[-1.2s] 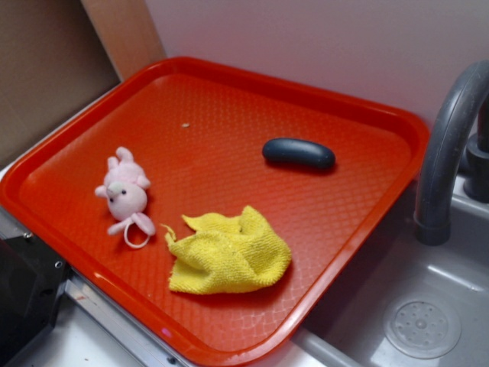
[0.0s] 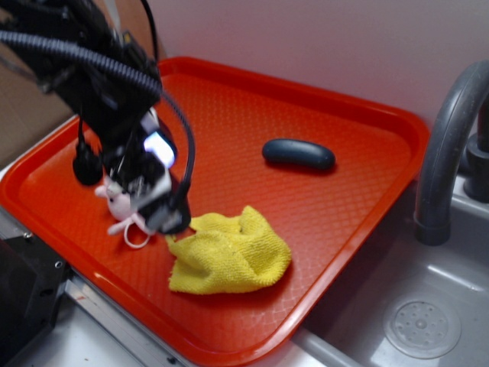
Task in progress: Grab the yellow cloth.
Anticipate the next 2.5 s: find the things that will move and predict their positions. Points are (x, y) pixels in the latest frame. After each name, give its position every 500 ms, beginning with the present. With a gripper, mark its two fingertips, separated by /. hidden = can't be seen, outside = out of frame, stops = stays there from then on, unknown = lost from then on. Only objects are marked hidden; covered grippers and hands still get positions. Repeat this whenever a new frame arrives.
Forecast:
yellow cloth: (228, 255) (228, 255) (231, 258) (215, 247) (147, 196) (62, 64)
robot gripper: (138, 205)/(175, 188) (139, 219)/(177, 203) (212, 260)/(249, 248) (209, 248)/(230, 241) (151, 194)/(162, 188) (68, 48)/(80, 42)

